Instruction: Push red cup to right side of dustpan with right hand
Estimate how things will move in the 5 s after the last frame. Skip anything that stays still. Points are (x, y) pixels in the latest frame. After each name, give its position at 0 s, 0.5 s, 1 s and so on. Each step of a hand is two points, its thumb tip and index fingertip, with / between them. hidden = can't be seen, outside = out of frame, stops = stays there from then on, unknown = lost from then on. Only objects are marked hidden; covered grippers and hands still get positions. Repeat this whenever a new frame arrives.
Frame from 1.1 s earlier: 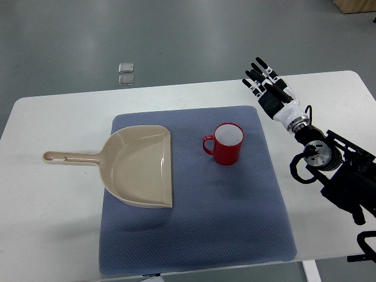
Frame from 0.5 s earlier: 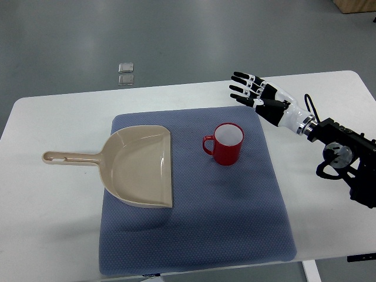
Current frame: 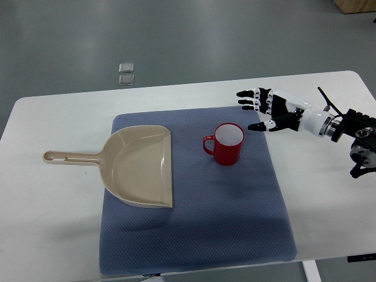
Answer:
red cup: (226, 144) (226, 144) (225, 145) (224, 145) (216, 148) (199, 152) (186, 157) (186, 160) (189, 161) (187, 162) (186, 163)
right robot hand: (248, 127)/(237, 94) (240, 145)/(231, 110) (230, 150)/(223, 115) (220, 155)/(214, 121) (207, 160)/(202, 126) (190, 164)/(185, 129) (178, 168)/(173, 133) (177, 172)/(173, 137) (177, 174)/(173, 139) (176, 177)/(171, 141) (173, 177)/(169, 140)

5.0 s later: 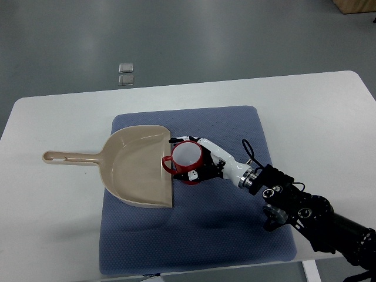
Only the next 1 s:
right robot hand: (173, 177)/(169, 140) (169, 167)/(166, 130) (169, 144)/(167, 108)

